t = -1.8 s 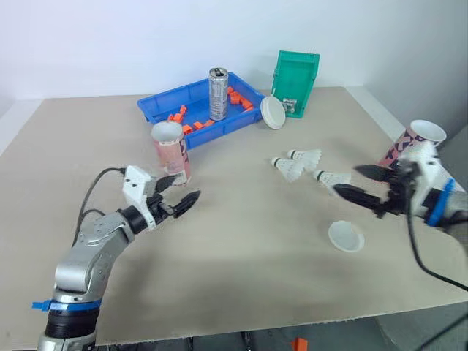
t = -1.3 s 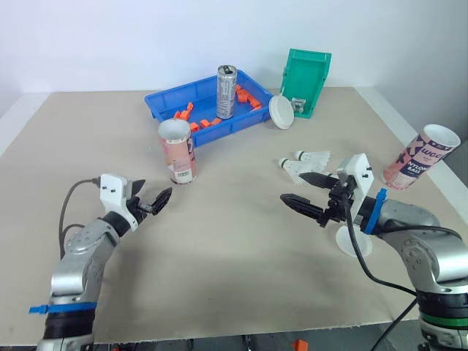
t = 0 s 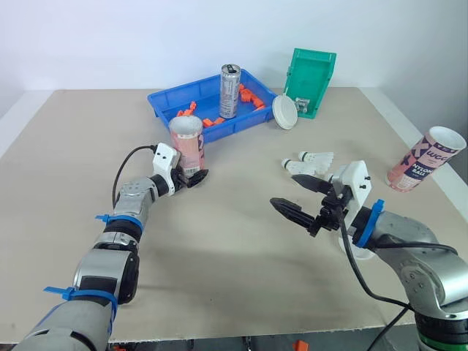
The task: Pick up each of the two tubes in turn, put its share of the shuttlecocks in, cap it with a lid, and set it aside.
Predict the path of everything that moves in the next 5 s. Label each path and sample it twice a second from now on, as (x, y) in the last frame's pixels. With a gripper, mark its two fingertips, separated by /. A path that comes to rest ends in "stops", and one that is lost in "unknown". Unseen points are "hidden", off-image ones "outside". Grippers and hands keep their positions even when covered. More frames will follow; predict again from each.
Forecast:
pink shuttlecock tube: (187, 147) (189, 145) (187, 159) (182, 183) (178, 208) (177, 206) (180, 206) stops
white shuttlecock: (298, 169) (298, 169) (293, 168) (286, 166) (279, 164) (238, 175) (207, 170) (209, 172) hidden hidden hidden
left gripper: (180, 162)/(208, 170) (180, 161)/(209, 174) (177, 173)/(201, 189) (172, 194)/(188, 214) (167, 214)/(174, 238) (167, 214)/(175, 238) (169, 214)/(177, 238) (169, 214)/(177, 238) (171, 214)/(179, 238) stops
right gripper: (291, 176)/(270, 200) (308, 176)/(282, 194) (309, 173)/(285, 187) (300, 170)/(282, 179) (291, 167)/(278, 172) (260, 179)/(254, 187) (224, 165)/(222, 170) (228, 171)/(225, 179) (261, 169)/(254, 184) (313, 163)/(300, 186) (373, 173)/(350, 197)

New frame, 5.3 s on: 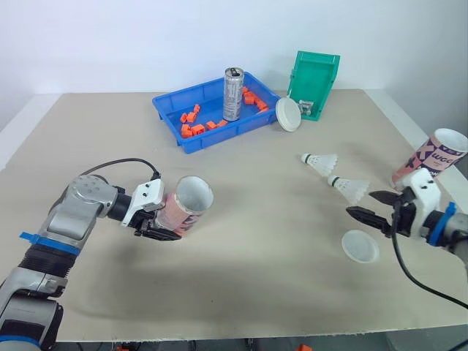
white shuttlecock: (350, 187) (351, 188) (351, 167) (280, 177) (206, 194) (195, 203) (195, 203) (196, 203) hidden hidden hidden
white shuttlecock: (321, 163) (322, 163) (321, 163) hidden hidden hidden (327, 165) (312, 168) (274, 176) (235, 185) (209, 192)
right gripper: (369, 193)/(346, 209) (355, 193)/(336, 202) (352, 177)/(344, 181) (288, 179)/(284, 190) (228, 176)/(228, 200) (286, 148)/(279, 182) (335, 155)/(314, 174) (321, 168)/(302, 180) (285, 176)/(271, 188) (250, 184)/(241, 196) (225, 185)/(224, 202)

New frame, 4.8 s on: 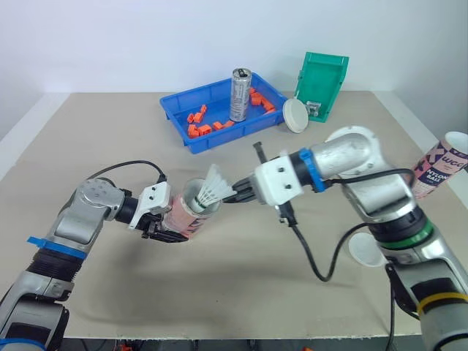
pink shuttlecock tube: (192, 208) (192, 208) (192, 207) (191, 207) (192, 206) (200, 203) (231, 201) (244, 205) (244, 205) (246, 209) (246, 209)
white shuttlecock: (212, 190) (204, 195) (200, 196) (200, 196) hidden (203, 195) (232, 192) (246, 195) (246, 196) (249, 200) (249, 200)
translucent white lid: (368, 249) (368, 249) (368, 249) hidden hidden (368, 251) (365, 248) (365, 247) (364, 247) (363, 246) (339, 223)
left gripper: (181, 215)/(189, 239) (181, 215)/(189, 239) (181, 215)/(189, 239) (180, 214)/(188, 238) (184, 213)/(192, 237) (196, 210)/(203, 235) (236, 208)/(240, 233) (252, 212)/(256, 238) (252, 212)/(256, 238) (252, 216)/(256, 241) (251, 217)/(254, 242)
right gripper: (228, 189)/(222, 200) (220, 179)/(226, 205) (204, 186)/(209, 201) (189, 200)/(192, 204) (206, 194)/(208, 198) (256, 168)/(257, 173) (323, 191)/(327, 210) (351, 212)/(356, 232) (356, 214)/(362, 235) (347, 226)/(352, 243) (329, 204)/(328, 210)

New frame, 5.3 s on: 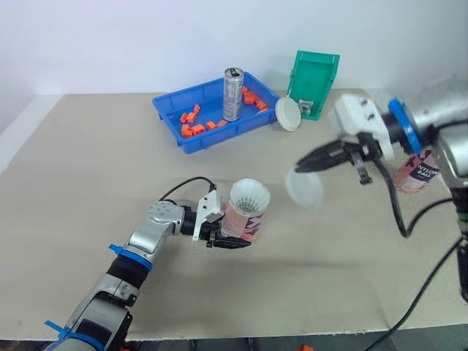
pink shuttlecock tube: (246, 211) (244, 211) (245, 210) (247, 210) (242, 210) (242, 210) (242, 210) (243, 212) (244, 210) (237, 206) (237, 205)
translucent white lid: (305, 187) (263, 184) (253, 192) (254, 196) (247, 194) (246, 194) (245, 195) (247, 197) (248, 194) (239, 188) (239, 187)
left gripper: (249, 218)/(252, 243) (247, 219)/(250, 244) (247, 219)/(249, 244) (247, 219)/(249, 244) (245, 217)/(247, 243) (244, 217)/(247, 243) (244, 218)/(246, 243) (245, 219)/(247, 245) (246, 215)/(248, 248) (232, 210)/(234, 242) (211, 209)/(216, 241)
right gripper: (296, 165)/(295, 170) (246, 163)/(249, 169) (235, 173)/(238, 178) (236, 180)/(240, 185) (222, 174)/(235, 192) (241, 170)/(246, 178) (240, 187)/(243, 192) (248, 153)/(258, 183) (280, 178)/(278, 213) (271, 203)/(267, 239) (259, 205)/(254, 240)

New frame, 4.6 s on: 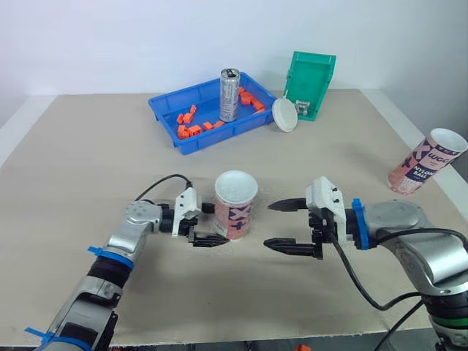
pink shuttlecock tube: (235, 205) (238, 205) (240, 205) (239, 204) (239, 204) (233, 201) (239, 202) (251, 190) (345, 154) (368, 155) (378, 162)
translucent white lid: (236, 187) (240, 187) (243, 187) (241, 187) (240, 187) (233, 181) (241, 180) (254, 168) (358, 129) (386, 129) (398, 137)
left gripper: (229, 209)/(230, 240) (207, 209)/(212, 241) (189, 207)/(198, 241) (192, 201)/(201, 237) (194, 195)/(203, 233) (196, 188)/(206, 226) (205, 183)/(214, 220) (214, 183)/(222, 221) (241, 171)/(249, 207) (254, 167)/(262, 202) (263, 164)/(272, 198)
right gripper: (268, 207)/(263, 243) (256, 205)/(252, 239) (246, 203)/(242, 236) (242, 203)/(237, 234) (238, 203)/(231, 233) (232, 201)/(226, 228) (238, 202)/(232, 228) (250, 195)/(243, 212) (341, 159)/(325, 171) (363, 168)/(343, 178) (373, 187)/(348, 194)

